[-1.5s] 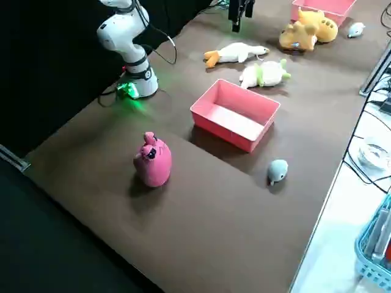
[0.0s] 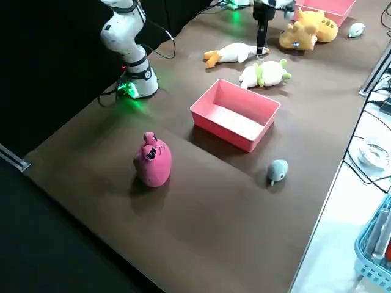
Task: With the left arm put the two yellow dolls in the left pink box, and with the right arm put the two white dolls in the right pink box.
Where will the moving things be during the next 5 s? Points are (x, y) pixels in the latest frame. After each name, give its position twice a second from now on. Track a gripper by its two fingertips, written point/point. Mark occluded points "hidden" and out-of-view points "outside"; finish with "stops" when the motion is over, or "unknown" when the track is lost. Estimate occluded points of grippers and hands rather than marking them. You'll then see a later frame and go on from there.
white and green plush doll: (265, 74) (265, 74) (265, 74) (265, 74) (266, 73) (264, 61) (254, 66) (240, 81) (226, 96) (223, 99) (223, 101)
orange-yellow plush doll: (298, 37) (299, 36) (299, 36) (299, 36) (300, 36) (301, 21) (306, 11) (313, 6) (319, 1) (321, 1) (323, 3)
robot's left gripper: outside outside (320, 7)/(321, 2) (310, 29)/(312, 22) (304, 38)/(306, 32) (307, 33)/(307, 31) outside outside outside outside outside
robot's right gripper: (259, 53)/(260, 40) (265, 63)/(262, 52) (269, 68)/(264, 58) (272, 77)/(267, 67) (272, 75)/(270, 70) (273, 62)/(272, 61) (255, 64)/(254, 62) (237, 84)/(236, 82) (232, 93)/(230, 91) (236, 93)/(227, 81) (241, 63)/(234, 50)

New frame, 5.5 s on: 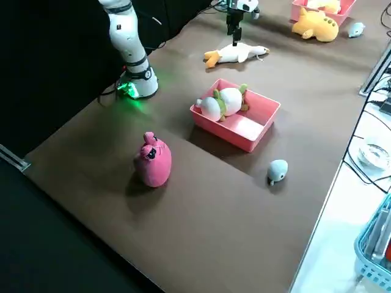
white plush goose: (235, 53) (236, 54) (236, 54) (237, 56) (241, 65) (245, 74) (248, 85) (250, 99) (252, 112) (256, 111) (257, 110)
yellow spotted plush doll: (316, 26) (316, 26) (316, 26) (316, 26) hidden hidden hidden hidden (323, 1) stops
robot's left gripper: outside (327, 7)/outside (325, 20)/(331, 14) (323, 28)/(328, 22) (325, 27)/(327, 25) (325, 6)/(326, 5) outside outside outside (331, 2)/outside (328, 8)/(333, 2)
robot's right gripper: (236, 46)/(230, 36) (237, 52)/(233, 42) (239, 56)/(234, 47) (240, 56)/(239, 52) (244, 50)/(244, 49) (251, 62)/(251, 60) (252, 86)/(251, 84) (254, 107)/(253, 106) (254, 118)/(253, 112) (273, 100)/(269, 86) (267, 59)/(269, 44)

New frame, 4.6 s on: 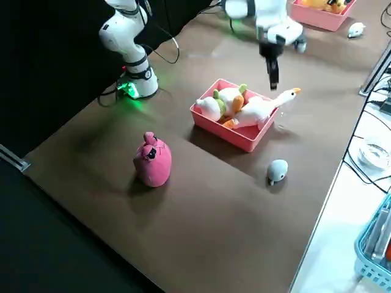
robot's left gripper: (331, 3)/(332, 1) (327, 9)/(334, 1) (327, 10)/outside (332, 5)/outside (331, 5)/outside outside outside outside outside outside outside
robot's right gripper: (273, 91)/(270, 76) (265, 55)/(268, 40) (239, 34)/(249, 19) (226, 41)/(238, 26) (224, 41)/(238, 27) (225, 39)/(239, 25) (226, 38)/(240, 23) (227, 37)/(241, 23) (228, 35)/(241, 21) (233, 31)/(245, 17) (236, 30)/(248, 16)

